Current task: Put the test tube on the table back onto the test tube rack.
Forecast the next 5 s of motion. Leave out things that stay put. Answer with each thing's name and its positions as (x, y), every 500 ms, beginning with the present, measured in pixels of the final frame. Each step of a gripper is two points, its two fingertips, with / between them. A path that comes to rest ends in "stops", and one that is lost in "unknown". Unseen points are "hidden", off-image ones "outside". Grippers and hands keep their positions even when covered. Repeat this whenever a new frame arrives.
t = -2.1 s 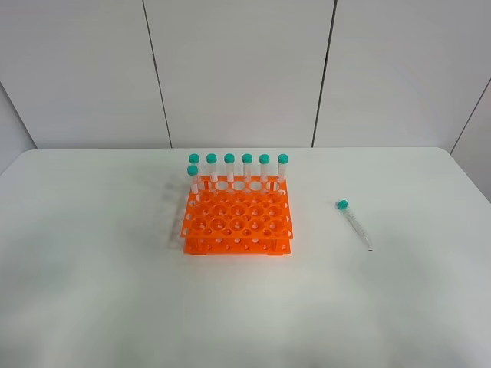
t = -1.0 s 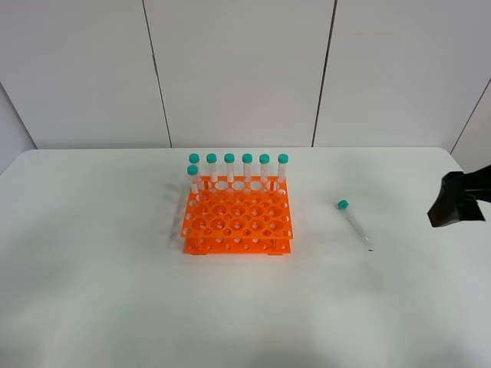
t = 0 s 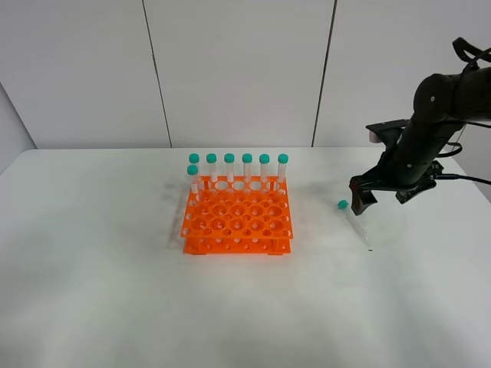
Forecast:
clear test tube with green cap: (354, 223) (354, 223) (354, 223) (354, 223) (355, 223) (360, 213) (365, 190) (335, 172) (304, 155) (277, 164) (269, 172)
right gripper: (357, 214)/(402, 202) (349, 222)/(392, 212) (341, 230)/(382, 221) (338, 233)/(378, 226) (343, 234)/(376, 228) (360, 227)/(375, 224) (367, 205)/(378, 203) (339, 191)/(349, 187) (311, 176)/(319, 170) (281, 184)/(292, 176) (272, 192)/(283, 183)

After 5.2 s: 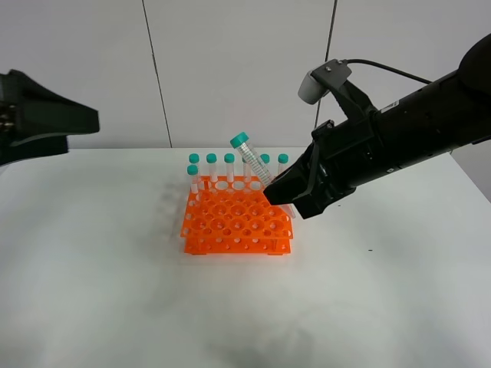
left gripper: (98, 122)/(68, 145) (183, 119)/(155, 145) (241, 120)/(214, 147) (256, 125)/(227, 151) (260, 130)/(235, 151) (256, 133)/(237, 149) (256, 134)/(238, 148) (254, 135)/(239, 147) stops
right gripper: (268, 195)/(278, 187) (266, 194)/(277, 186) (264, 194)/(275, 187) (264, 198)/(275, 190) (264, 201)/(275, 192) (263, 199)/(274, 191) (272, 191)/(283, 182) (294, 180)/(305, 168) (316, 168)/(326, 153) (358, 194)/(368, 179) (410, 239)/(420, 223)

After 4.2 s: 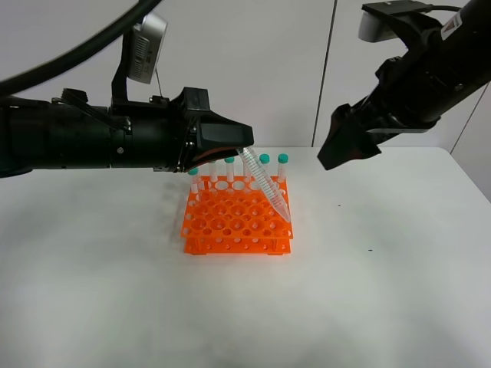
clear test tube with green cap: (261, 179) (261, 180) (261, 180) (261, 180) (261, 181) (259, 180) (208, 134) (166, 126) (173, 142) (203, 157) (230, 171)
left gripper: (252, 136)/(240, 146) (252, 136)/(240, 146) (252, 136)/(240, 146) (253, 137)/(240, 146) (253, 137)/(240, 146) (251, 135)/(238, 145) (202, 91)/(190, 98) (169, 94)/(159, 100) (184, 118)/(175, 121) (221, 137)/(210, 134) (253, 155)/(242, 147)
right gripper: (323, 164)/(333, 149) (375, 209)/(385, 193) (426, 253)/(436, 237) (455, 278)/(465, 262) outside outside outside outside outside outside outside

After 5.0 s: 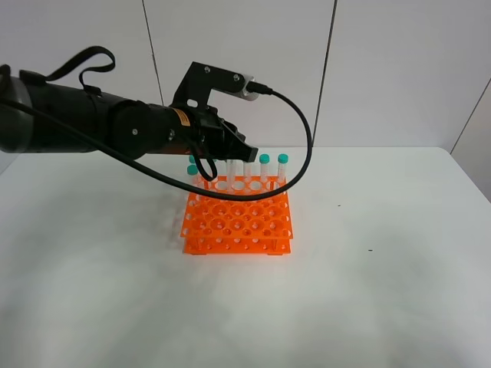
clear test tube with green cap: (231, 171) (226, 173) (220, 176) (215, 179) (214, 181) (214, 181) (213, 184) stops
left gripper: (254, 155)/(242, 146) (247, 157)/(236, 149) (241, 159)/(229, 151) (234, 162)/(223, 153) (235, 163)/(222, 155) (235, 163)/(222, 155) (233, 168)/(221, 159) (230, 177)/(219, 168) (229, 175)/(218, 167) (229, 172)/(217, 166) (228, 171)/(216, 165)

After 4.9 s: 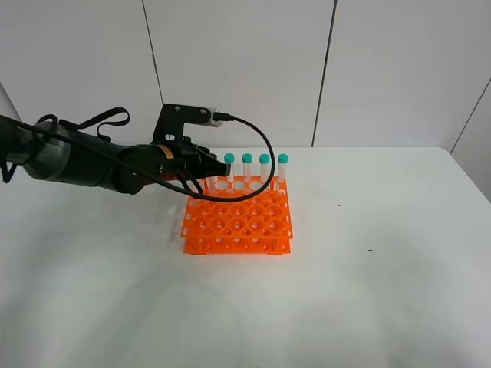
left gripper: (228, 170)/(216, 165) (229, 174)/(217, 168) (230, 178)/(218, 172) (231, 182)/(219, 175) (226, 163)/(212, 151) (211, 151)/(193, 137) (151, 173)/(121, 166) (92, 196)/(49, 194) (46, 216)/(0, 219) outside outside

